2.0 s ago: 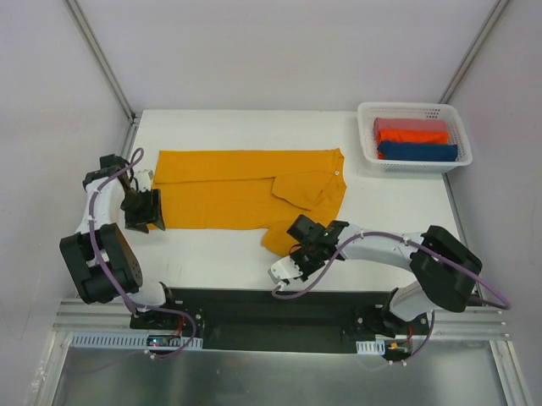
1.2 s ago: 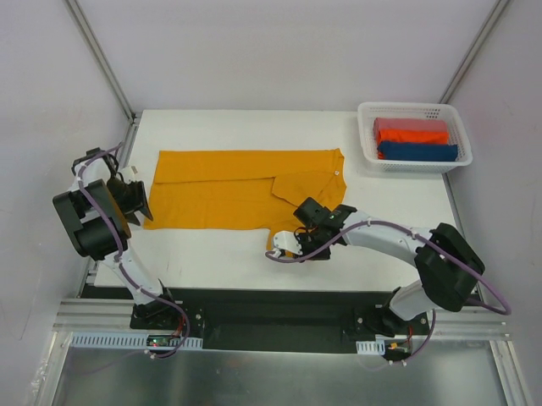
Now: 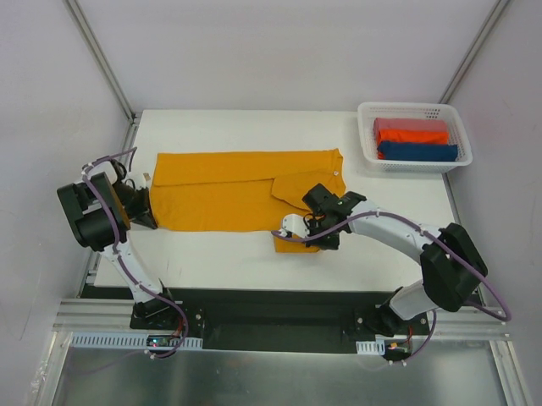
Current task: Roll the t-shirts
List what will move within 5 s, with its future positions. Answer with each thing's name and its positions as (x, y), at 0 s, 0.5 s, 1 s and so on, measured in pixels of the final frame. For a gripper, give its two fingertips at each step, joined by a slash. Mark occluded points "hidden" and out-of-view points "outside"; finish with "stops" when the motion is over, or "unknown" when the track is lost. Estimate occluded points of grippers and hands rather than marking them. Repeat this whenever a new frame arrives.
yellow-orange t-shirt: (256, 194) (253, 190) (254, 188) (255, 184) (256, 179) stops
robot's left gripper: (155, 227)/(156, 226) (156, 211)/(157, 211) (156, 205)/(157, 204) (157, 198)/(158, 198) (156, 185)/(157, 185) (154, 185)/(155, 185) (154, 185)/(155, 185) (150, 183)/(154, 182) (156, 172)/(161, 171) (170, 188)/(172, 188) (166, 205)/(168, 205)
robot's right gripper: (322, 248)/(322, 248) (335, 216)/(335, 216) (339, 207)/(339, 207) (340, 169)/(340, 169) (335, 157)/(335, 157) (332, 152)/(332, 152) (331, 150)/(331, 150) (329, 150)/(329, 150) (328, 164)/(341, 147) (340, 189)/(347, 179) (339, 198)/(346, 191)

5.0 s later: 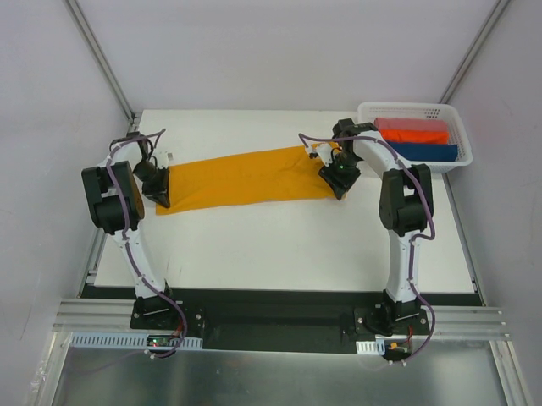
yellow-orange t-shirt: (254, 178) (248, 185) stops
robot's left gripper: (165, 207)/(168, 207) (162, 226)/(164, 226) (157, 224)/(159, 224) (157, 218)/(159, 218) (186, 196)/(187, 197) (243, 144)/(252, 144) (272, 160)/(279, 160) (275, 164)/(280, 164) (278, 165)/(282, 164) stops
robot's right gripper: (339, 199)/(346, 191) (337, 197)/(342, 193) (340, 194)/(342, 192) (341, 188)/(341, 187) (326, 172)/(327, 170) (328, 182)/(332, 179) (339, 188)/(343, 184) (339, 189)/(343, 185) (340, 189)/(344, 185) (338, 196)/(341, 194) (338, 197)/(341, 194)

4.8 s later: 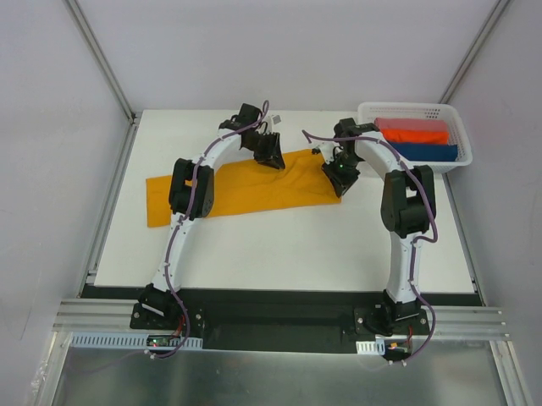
yellow-orange t-shirt: (246, 188) (246, 188) (246, 188) (246, 188) (246, 188) (247, 188) (247, 187) (246, 185) (246, 184) (245, 193) (242, 207)
robot's left gripper: (280, 167)/(285, 166) (283, 168)/(286, 168) (284, 169)/(284, 169) (280, 168)/(286, 167) (280, 168)/(283, 168) (281, 169)/(282, 169) (277, 165)/(278, 165) (263, 163)/(269, 163) (221, 180)/(222, 180) (213, 204)/(213, 205) (228, 226)/(228, 227)
robot's right gripper: (338, 196)/(341, 194) (339, 197)/(341, 194) (339, 197)/(341, 194) (339, 196)/(341, 194) (338, 195)/(341, 193) (337, 195)/(340, 193) (336, 195)/(339, 192) (334, 193)/(337, 190) (333, 186)/(336, 184) (320, 185)/(320, 185) (314, 166)/(314, 166)

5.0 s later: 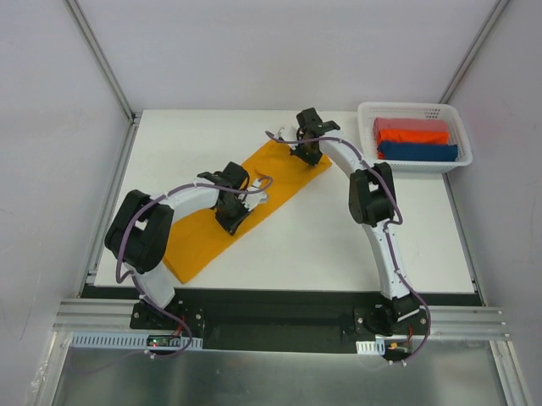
yellow-orange t-shirt: (242, 208) (245, 208) (255, 207) (281, 208) (296, 208) (293, 198) (290, 188) stops
robot's left gripper: (232, 232)/(233, 233) (230, 230)/(231, 231) (255, 238)/(255, 239) (313, 231)/(314, 233) (290, 175)/(291, 176) (288, 187)/(289, 187) (280, 176)/(290, 176) (246, 229)/(260, 224) (251, 263)/(260, 258) (253, 262)/(259, 259) (256, 260)/(257, 259)
robot's right gripper: (312, 164)/(312, 164) (322, 151)/(325, 148) (342, 157)/(346, 154) (368, 166)/(373, 162) (370, 178)/(377, 174) (374, 188)/(381, 184) (365, 191)/(380, 184) (328, 257)/(343, 262) (315, 263)/(326, 271) (311, 263)/(318, 268) (312, 264)/(312, 264)

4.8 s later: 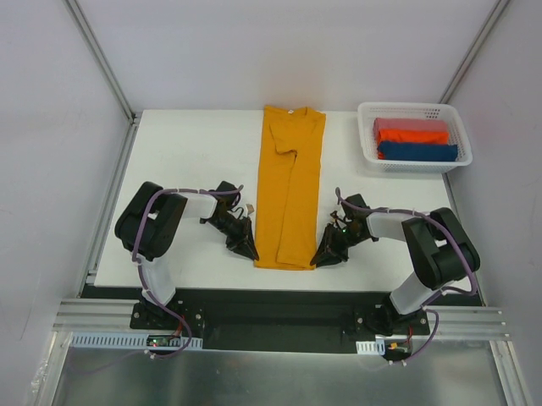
yellow-orange t-shirt: (290, 188) (290, 185) (290, 177) (290, 172) (290, 171) (290, 171) (290, 171) (290, 171) (290, 171) (290, 171) (287, 178)
robot's left gripper: (255, 260)/(257, 260) (257, 256)/(258, 255) (260, 227)/(261, 227) (256, 221)/(257, 221) (251, 212)/(255, 212) (253, 204)/(254, 204) (257, 220)/(257, 220) (247, 220)/(250, 221) (266, 217)/(267, 231) (264, 223)/(261, 236) (263, 240)/(263, 241)
robot's right gripper: (311, 264)/(313, 265) (316, 260)/(316, 260) (319, 239)/(319, 239) (316, 227)/(316, 227) (310, 217)/(315, 219) (311, 206)/(317, 205) (302, 227)/(303, 226) (299, 199)/(299, 199) (310, 195)/(321, 192) (344, 186)/(359, 185) (328, 219)/(340, 201)

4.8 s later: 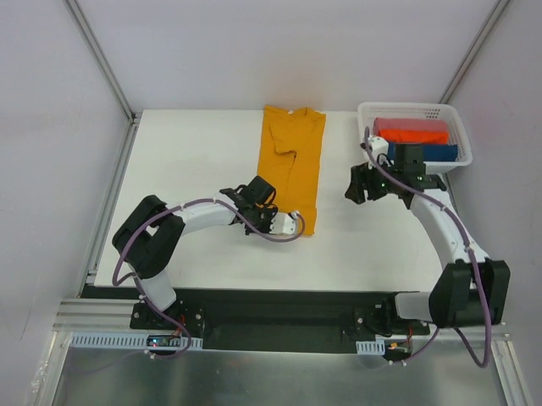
yellow-orange t-shirt: (290, 171) (285, 186) (284, 187) (283, 188) (283, 189) (285, 194) (285, 197) (285, 197) (287, 200) stops
robot's left gripper: (264, 230)/(263, 231) (267, 247)/(268, 248) (267, 245)/(267, 246) (266, 244)/(266, 245) (264, 244)/(265, 245) (261, 236)/(264, 238) (247, 231)/(252, 251) (265, 238)/(267, 263) (269, 255)/(269, 256) (264, 252)/(264, 253) (262, 243)/(263, 244)
robot's right gripper: (345, 195)/(361, 187) (314, 258)/(317, 235) (302, 261)/(302, 238) (299, 255)/(299, 239) (300, 248)/(300, 245) (306, 255)/(306, 254) (307, 256)/(307, 255) (308, 256)/(308, 255) (310, 259)/(310, 258) (307, 258)/(307, 258) (305, 251)/(305, 250)

